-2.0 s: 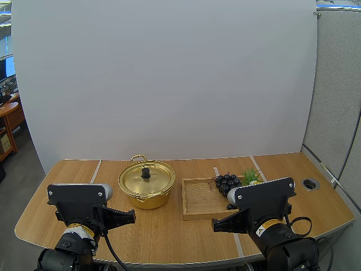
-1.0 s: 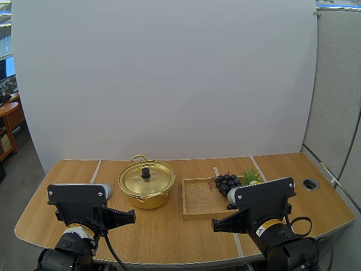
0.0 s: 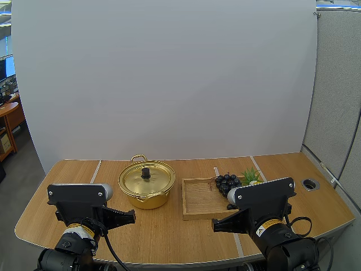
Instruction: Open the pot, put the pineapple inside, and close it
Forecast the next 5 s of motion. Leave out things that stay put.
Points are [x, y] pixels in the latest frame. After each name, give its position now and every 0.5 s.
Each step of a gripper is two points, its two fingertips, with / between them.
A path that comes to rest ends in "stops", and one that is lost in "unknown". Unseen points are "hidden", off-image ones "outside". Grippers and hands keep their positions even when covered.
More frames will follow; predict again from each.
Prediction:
left gripper: [100, 200]/[103, 200] [100, 200]/[103, 200] [86, 173]/[90, 173] [63, 138]/[68, 138] [60, 140]/[65, 139] [87, 142]/[92, 143] [117, 141]/[121, 142] [112, 148]/[132, 151] [117, 150]/[138, 155] [124, 153]/[142, 159] [132, 164]/[149, 169]
right gripper: [242, 202]/[245, 201] [242, 202]/[245, 201] [246, 182]/[250, 181] [254, 149]/[258, 149] [260, 148]/[265, 147] [259, 160]/[264, 159] [248, 172]/[254, 171] [241, 176]/[262, 174] [237, 177]/[270, 171] [235, 176]/[276, 168] [235, 176]/[276, 168]

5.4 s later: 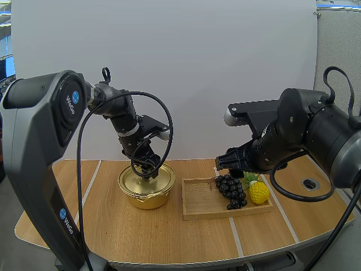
gold pot lid with black knob: [147, 178] [147, 178] [147, 178] [143, 147] [129, 63] [103, 1] hidden hidden hidden hidden hidden
left gripper: [138, 172]/[154, 177] [139, 174]/[155, 180] [143, 173]/[149, 175] [140, 139]/[147, 142] [125, 59]/[132, 61] outside outside outside outside outside outside
right gripper: [235, 176]/[276, 168] [235, 176]/[276, 168] [235, 176]/[276, 168] [235, 176]/[276, 168] [235, 176]/[276, 168] [236, 177]/[278, 168] [244, 176]/[282, 168] [252, 178]/[284, 173] [254, 184]/[280, 180] [253, 186]/[276, 180] [251, 188]/[273, 181]

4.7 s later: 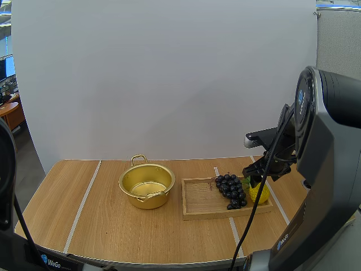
yellow toy pineapple: [257, 188] [257, 188] [257, 188] [257, 188] [257, 188] [257, 188] [236, 170] [216, 152] [194, 140] [171, 152] [147, 163]
right gripper: [253, 187]/[275, 180] [250, 189]/[271, 182] [247, 191]/[268, 184] [246, 194]/[268, 187] [247, 196]/[268, 188] [248, 196]/[267, 189] [230, 179]/[249, 170] [213, 161]/[231, 151] [194, 149]/[211, 138] [169, 159]/[186, 148] [144, 169]/[161, 158]

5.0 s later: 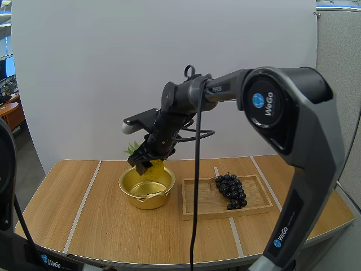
yellow toy pineapple: [147, 163] [148, 171] [149, 180] [149, 186] stops
right gripper: [144, 169]/[161, 158] [144, 177]/[160, 166] [145, 186]/[160, 175] [145, 193]/[160, 182] [144, 188]/[163, 180] [145, 168]/[164, 161] [159, 150]/[178, 140] [188, 152]/[207, 163] [211, 168]/[231, 190] [220, 182]/[243, 199] [222, 186]/[248, 200]

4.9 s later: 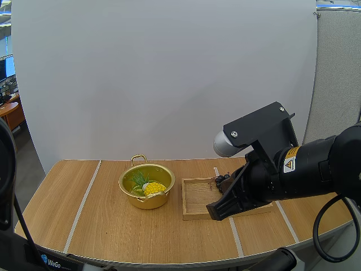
gold pot lid with black knob: hidden hidden [96, 1] [117, 50] [136, 116] [141, 157] [146, 170] [146, 173] [147, 177] stops
left gripper: outside outside outside [113, 47]/[121, 50] [131, 110]/[139, 112] [138, 150]/[144, 152] [143, 164]/[149, 165] [143, 167]/[149, 169] [143, 171]/[149, 173] [144, 172]/[150, 174] [141, 168]/[151, 171]

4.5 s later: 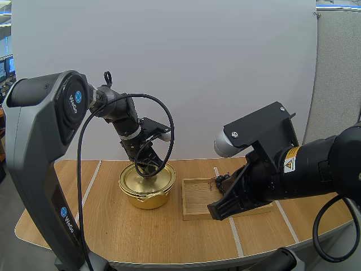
left gripper: [144, 172]/[150, 174] [141, 168]/[151, 171] [139, 163]/[153, 168] [132, 157]/[150, 160] [112, 144]/[128, 133] [91, 131]/[106, 105] [74, 120]/[88, 82] [67, 113]/[79, 82] [53, 102]/[62, 102] [63, 129]/[69, 129] [78, 159]/[83, 159]
right gripper: [223, 186]/[249, 200] [224, 186]/[249, 200] [224, 185]/[249, 200] [225, 185]/[251, 200] [231, 182]/[258, 197] [237, 179]/[265, 194] [242, 176]/[271, 192] [243, 175]/[272, 192] [244, 174]/[274, 191] [245, 170]/[272, 184] [247, 171]/[266, 174]

